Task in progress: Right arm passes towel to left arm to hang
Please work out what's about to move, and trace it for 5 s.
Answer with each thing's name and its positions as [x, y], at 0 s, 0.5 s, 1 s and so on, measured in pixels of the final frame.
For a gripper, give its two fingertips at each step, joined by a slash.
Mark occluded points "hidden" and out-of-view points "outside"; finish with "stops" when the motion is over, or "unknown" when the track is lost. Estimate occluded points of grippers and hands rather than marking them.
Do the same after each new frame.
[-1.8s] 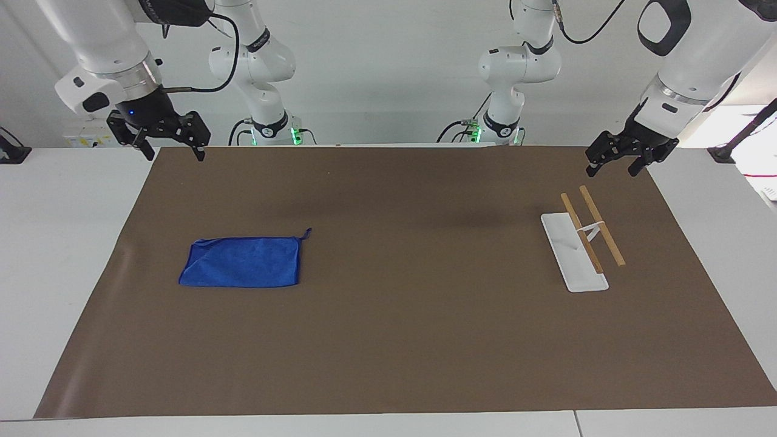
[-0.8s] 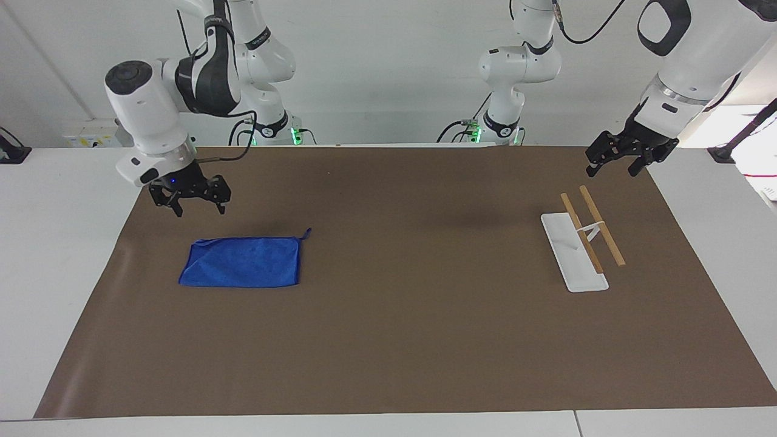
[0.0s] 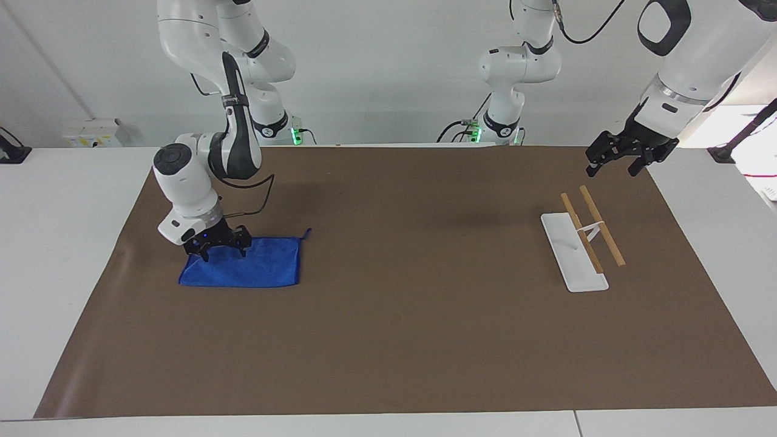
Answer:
blue towel: [242, 262] [242, 262] [247, 262] [268, 262] [304, 254] [375, 243] [443, 224] [469, 214] [479, 213] stops
robot's left gripper: [592, 173]/[631, 173] [592, 173]/[631, 173] [592, 173]/[631, 173] [592, 173]/[631, 173] [592, 173]/[631, 173] [592, 173]/[631, 173] [592, 173]/[631, 172] [587, 173]/[626, 173] [574, 178]/[607, 171] [525, 208]/[530, 183] [523, 221]/[508, 192]
robot's right gripper: [208, 260]/[243, 256] [218, 263]/[242, 259] [232, 259]/[233, 259] [251, 246]/[253, 246] [303, 239]/[304, 239] [371, 233]/[372, 233] [437, 213]/[438, 214] [472, 203]/[472, 203] stops

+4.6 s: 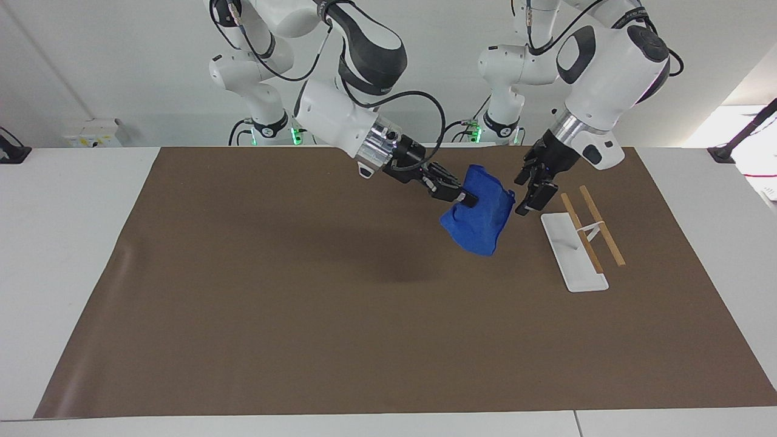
blue towel: [480, 212] [480, 212] [480, 212] [480, 212] [482, 228] [490, 242] [509, 243] [541, 226] [573, 221] [587, 219] [594, 222]
robot's left gripper: [522, 212]/[521, 184] [524, 223]/[507, 193] [516, 227]/[499, 200] [508, 219]/[507, 218] [510, 219]/[509, 218] [519, 222]/[519, 221] [533, 218]/[532, 217] [573, 200]/[574, 199] [617, 195]/[617, 194] [646, 199]/[647, 198] [654, 218]/[655, 218]
robot's right gripper: [474, 202]/[474, 203] [474, 202]/[474, 203] [474, 202]/[474, 203] [474, 202]/[474, 203] [469, 205]/[470, 208] [404, 233]/[416, 243] [295, 264]/[327, 268] [207, 249]/[248, 253] [165, 190]/[210, 195] [146, 169]/[191, 175] [154, 159]/[199, 164]

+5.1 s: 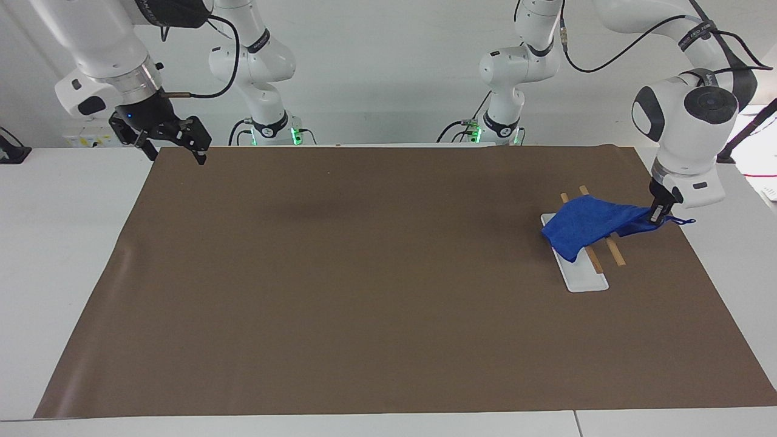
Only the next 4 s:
robot's left gripper: [657, 222]/[657, 221] [655, 234]/[665, 218] [637, 239]/[656, 213] [603, 221]/[629, 202] [598, 188]/[631, 178] [611, 166]/[647, 159] [612, 162]/[648, 155] [612, 161]/[648, 155] [613, 155]/[650, 149]

